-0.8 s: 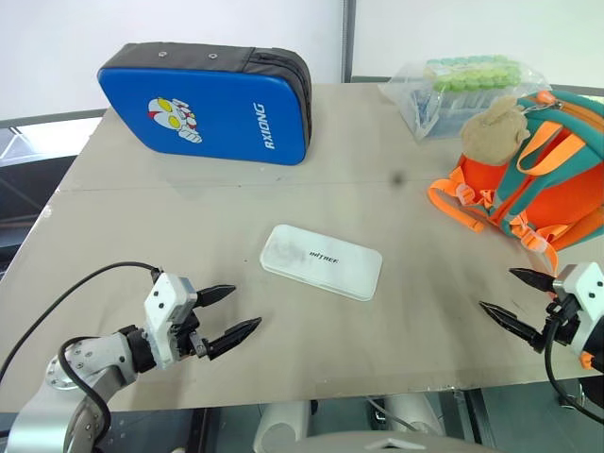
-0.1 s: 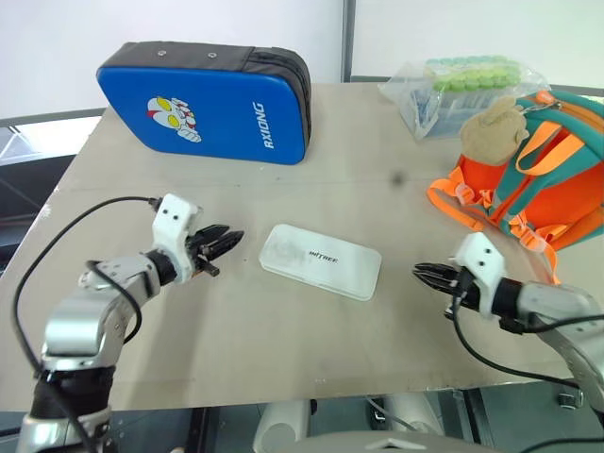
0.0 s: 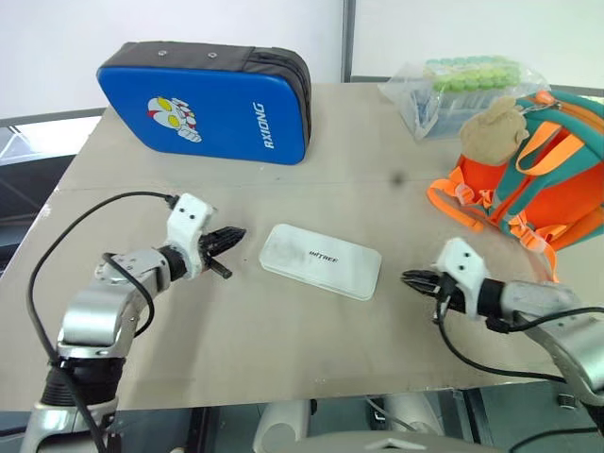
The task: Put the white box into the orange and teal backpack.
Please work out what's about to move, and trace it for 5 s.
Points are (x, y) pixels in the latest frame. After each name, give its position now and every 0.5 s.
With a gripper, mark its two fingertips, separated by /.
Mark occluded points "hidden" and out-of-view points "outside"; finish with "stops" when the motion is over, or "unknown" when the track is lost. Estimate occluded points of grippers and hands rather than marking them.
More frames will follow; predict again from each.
white plastic box: (321, 261) (328, 257) (334, 254) (325, 251) (311, 248) (316, 239) (328, 212) (326, 186) (291, 172) (281, 152) (317, 143)
orange and teal backpack: (545, 170) (545, 170) (545, 170) (545, 170) (545, 170) (545, 170) (542, 169) (542, 161) (484, 169) (453, 181) (460, 194)
tan plush keychain: (494, 133) (494, 133) (494, 133) (494, 133) (494, 133) (494, 133) (489, 132) (486, 119) (419, 147) (391, 175) (408, 196)
left gripper: (246, 230)/(235, 227) (252, 248)/(235, 244) (257, 266)/(235, 260) (280, 264)/(262, 265) (307, 249)/(298, 260) (306, 243)/(300, 252) (319, 221)/(313, 229) (322, 197)/(316, 205) (289, 185)/(283, 192) (278, 169)/(272, 172) (311, 163)/(301, 159)
right gripper: (400, 278)/(402, 273) (403, 262)/(405, 257) (406, 246)/(408, 241) (388, 241)/(390, 236) (364, 241)/(366, 236) (400, 235)/(415, 215) (469, 197)/(493, 180) (492, 159)/(517, 148) (433, 182)/(458, 169) (411, 207)/(433, 192) (431, 227)/(449, 211)

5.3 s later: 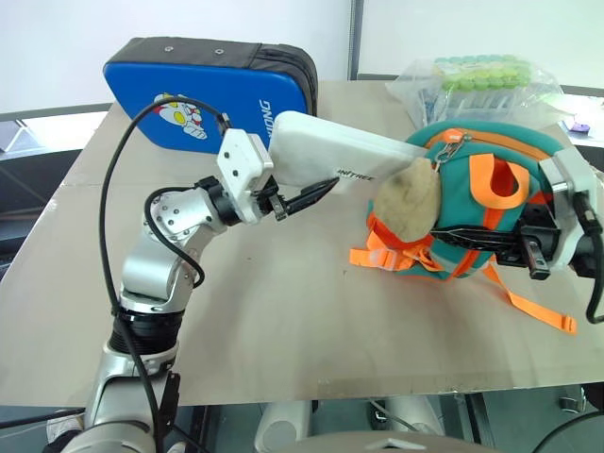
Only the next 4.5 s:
white plastic box: (346, 157) (397, 175) (434, 184) hidden hidden hidden (408, 149) hidden hidden hidden
orange and teal backpack: (465, 197) (471, 197) (472, 199) (468, 193) (465, 187) (452, 174) (435, 158) (430, 173) (423, 183) (422, 185)
tan plush keychain: (408, 200) (410, 198) (404, 198) (403, 183) (408, 160) (382, 109) (333, 107) (309, 193) (309, 202) (312, 223)
left gripper: (340, 177)/(327, 167) (387, 198)/(377, 183) (409, 212)/(399, 183) (392, 208)/(378, 172) (397, 175)/(387, 163) (376, 103)/(370, 105) (320, 101)/(318, 107) (303, 191)/(299, 196) (301, 213)/(285, 205) (294, 253)/(266, 231)
right gripper: (429, 232)/(448, 215) (427, 232)/(447, 215) (424, 234)/(444, 218) (424, 221)/(444, 206) (421, 210)/(442, 196) (449, 167)/(467, 158) (491, 105)/(505, 103) (458, 152)/(476, 144) (438, 241)/(464, 218) (471, 290)/(501, 255)

